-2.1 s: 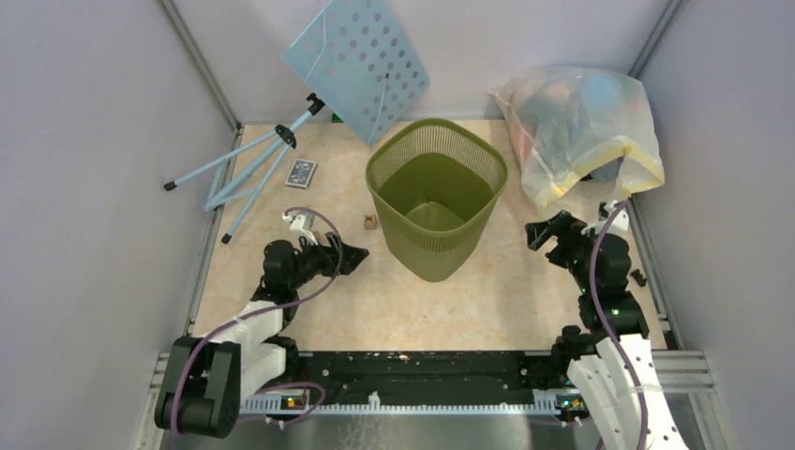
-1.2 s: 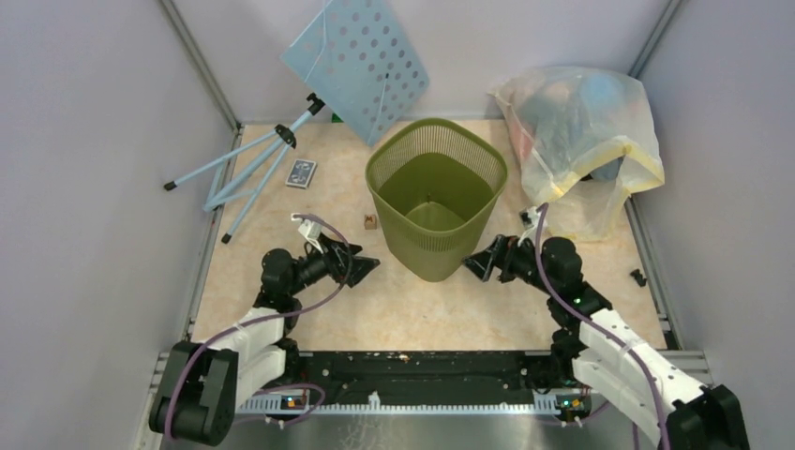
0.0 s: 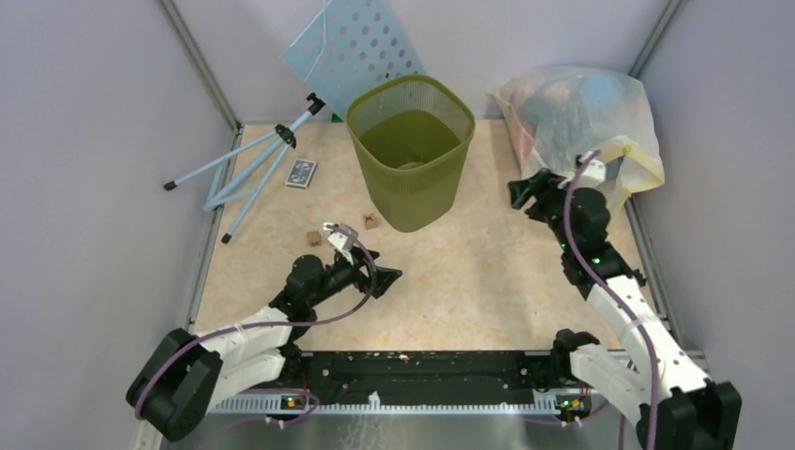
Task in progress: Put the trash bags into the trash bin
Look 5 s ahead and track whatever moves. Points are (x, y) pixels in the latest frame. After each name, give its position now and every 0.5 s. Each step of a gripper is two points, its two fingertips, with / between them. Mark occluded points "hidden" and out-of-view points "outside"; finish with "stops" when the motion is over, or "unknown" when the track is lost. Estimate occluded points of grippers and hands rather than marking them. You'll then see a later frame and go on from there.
large translucent sack with yellow rim: (580, 147) (580, 147) (580, 147) (580, 147) (584, 147) (569, 161) (558, 174) stops
robot's left gripper: (380, 254)/(400, 270) (436, 240)/(459, 265) (508, 222)/(529, 252) (531, 201)/(554, 227) (521, 209)/(521, 209) (495, 214)/(495, 214) (471, 228)/(489, 245) (494, 202)/(520, 230) (520, 186)/(546, 212) (528, 170)/(543, 181) (532, 172)/(532, 172)
robot's right gripper: (512, 182)/(534, 190) (581, 213)/(589, 225) (608, 204)/(624, 230) (612, 209)/(629, 241) (602, 216)/(614, 238) (573, 222)/(580, 232) (569, 214)/(578, 226) (570, 182)/(582, 197) (564, 160)/(576, 174) (568, 156)/(579, 169) (571, 176)/(583, 185)

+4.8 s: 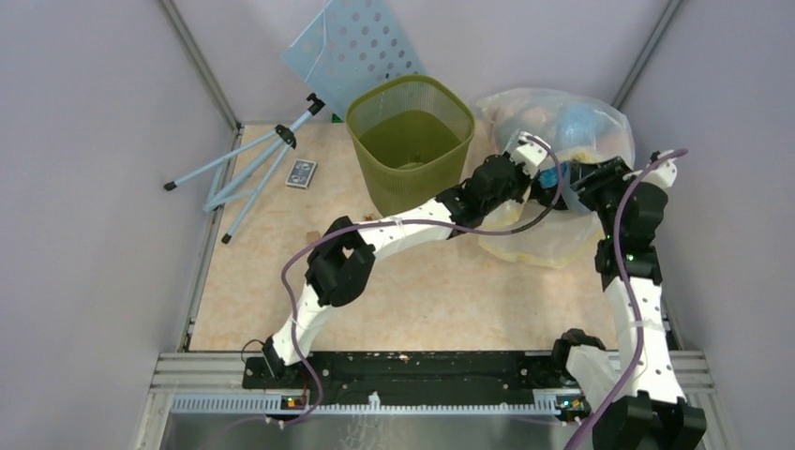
black trash bag: (549, 186) (547, 184) (543, 181) (538, 175) (532, 172) (529, 170) (535, 173) (547, 182) (580, 189) (597, 205) (602, 215)
robot's left gripper: (532, 171)/(532, 171) (546, 157)/(546, 157) (537, 157)/(537, 157) (528, 149)/(528, 149) (520, 145)/(520, 145) (519, 145)/(519, 145) (518, 144)/(518, 144) (520, 152)/(520, 152) (526, 182)/(526, 182) (543, 212)/(543, 212) (543, 214)/(550, 219)
robot's right gripper: (574, 163)/(586, 173) (541, 194)/(555, 198) (524, 207)/(534, 209) (517, 178)/(527, 184) (509, 141)/(527, 156) (512, 146)/(512, 147) (529, 176)/(529, 176) (555, 190)/(555, 190) (595, 148)/(595, 148) (648, 144)/(648, 144) (639, 150)/(639, 150)

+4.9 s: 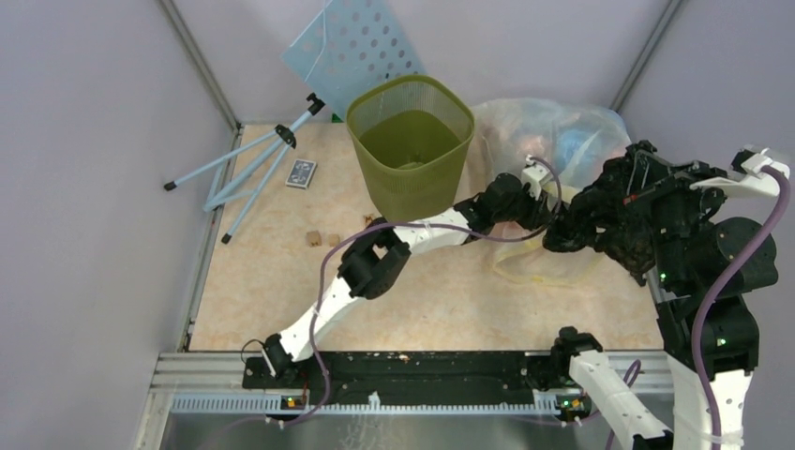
black trash bag: (605, 215) (583, 214) (509, 227) (462, 260) (457, 267) (457, 267) (455, 263) (449, 249) (440, 223) (416, 203) (425, 233)
robot's left gripper: (549, 214)/(553, 217) (510, 167)/(536, 186) (438, 220)/(466, 240) (392, 246)/(423, 256) (408, 266)/(433, 274) (412, 269)/(434, 273) (410, 273)/(428, 275) (406, 263)/(406, 263) (380, 235)/(380, 235) (348, 187)/(348, 187) (390, 212)/(390, 212)
robot's right gripper: (642, 148)/(643, 148) (580, 162)/(580, 162) (471, 200)/(472, 200) (433, 223)/(458, 217) (478, 252)/(500, 248) (463, 276)/(478, 270) (468, 267)/(468, 267) (480, 211)/(480, 211) (485, 185)/(485, 185) (487, 168)/(487, 168) (470, 239)/(494, 234)

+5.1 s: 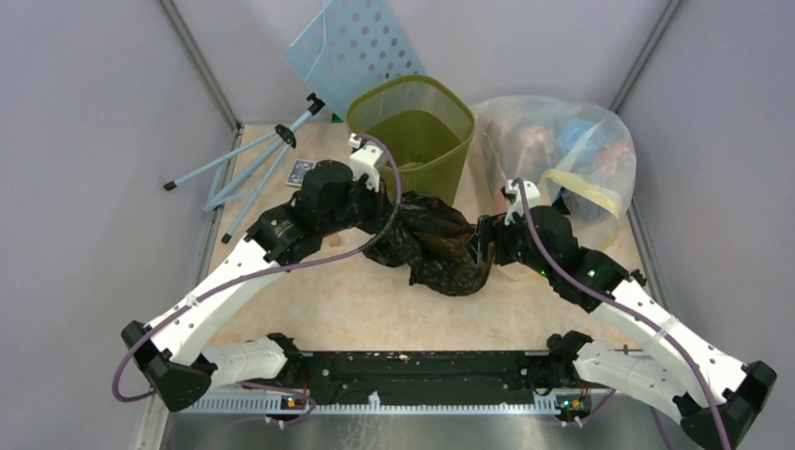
black trash bag: (429, 242) (440, 257) (443, 272) (446, 272) (450, 268) (450, 261) (447, 247) (446, 246) (445, 252) (446, 249) (450, 245)
robot's left gripper: (399, 213)/(399, 213) (424, 222)/(424, 222) (431, 237)/(431, 237) (409, 237)/(428, 257) (415, 249)/(432, 265) (439, 258)/(440, 259) (426, 227)/(426, 227) (438, 222)/(438, 222) (441, 232)/(441, 232) (440, 232)/(440, 232) (426, 204)/(426, 204)
robot's right gripper: (466, 242)/(495, 234) (459, 247)/(485, 227) (439, 241)/(458, 220) (453, 226)/(453, 226) (457, 219)/(458, 219) (465, 213)/(465, 213) (483, 197)/(506, 195) (481, 222)/(490, 219) (442, 245)/(442, 245) (426, 247)/(427, 247) (446, 237)/(446, 237)

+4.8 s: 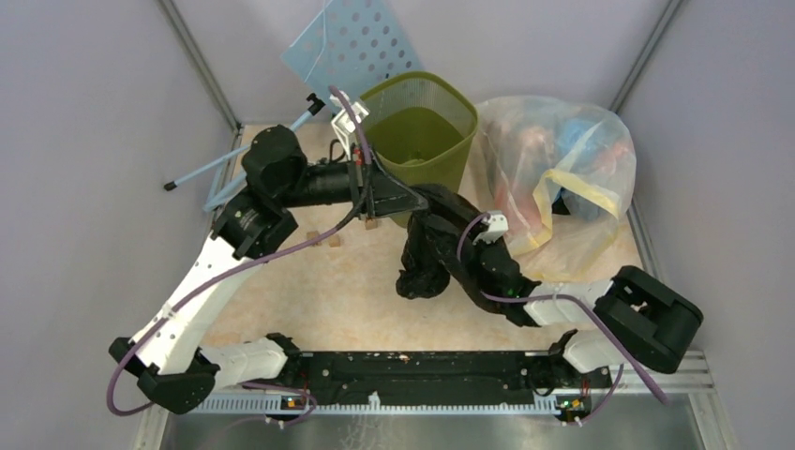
black trash bag: (447, 246) (455, 243) (444, 207) (439, 243) (440, 254) (438, 255) (433, 264) stops
robot's left gripper: (428, 201)/(428, 201) (426, 211)/(426, 211) (386, 184)/(386, 184) (406, 227)/(406, 227) (417, 240)/(417, 240) (403, 225)/(419, 246) (427, 202)/(447, 232) (434, 215)/(449, 236) (435, 219)/(447, 236) (416, 202)/(434, 221) (425, 220)/(434, 230)
robot's right gripper: (447, 240)/(447, 240) (459, 233)/(459, 233) (483, 200)/(483, 200) (449, 248)/(450, 247) (432, 239)/(436, 236) (415, 251)/(418, 249) (409, 247)/(411, 245) stops

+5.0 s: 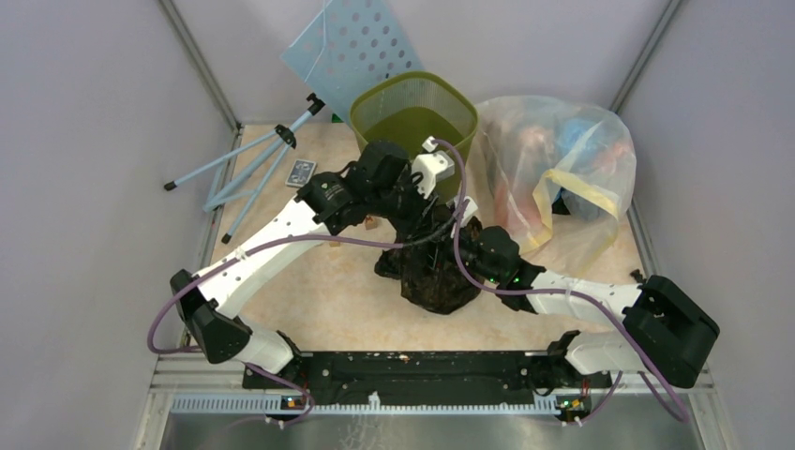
black trash bag: (432, 261) (435, 261) (414, 255) (403, 239) (419, 243) (440, 250) (444, 260) (442, 259) (439, 249) (435, 238) (429, 236)
robot's left gripper: (428, 223)/(432, 228) (432, 217)/(432, 217) (413, 187)/(413, 187) (399, 150)/(399, 150) (411, 183)/(411, 183) (398, 195)/(398, 195) (393, 233)/(393, 233) (384, 224)/(384, 224) (378, 219)/(378, 219) (370, 207)/(370, 207) (361, 190)/(361, 190)
robot's right gripper: (409, 245)/(412, 244) (413, 252)/(415, 251) (399, 276)/(399, 276) (407, 275)/(408, 274) (413, 239)/(428, 232) (459, 220)/(479, 217) (448, 234)/(471, 223) (455, 240)/(486, 226) (475, 230)/(507, 224) (467, 222)/(495, 215) (461, 220)/(491, 210)

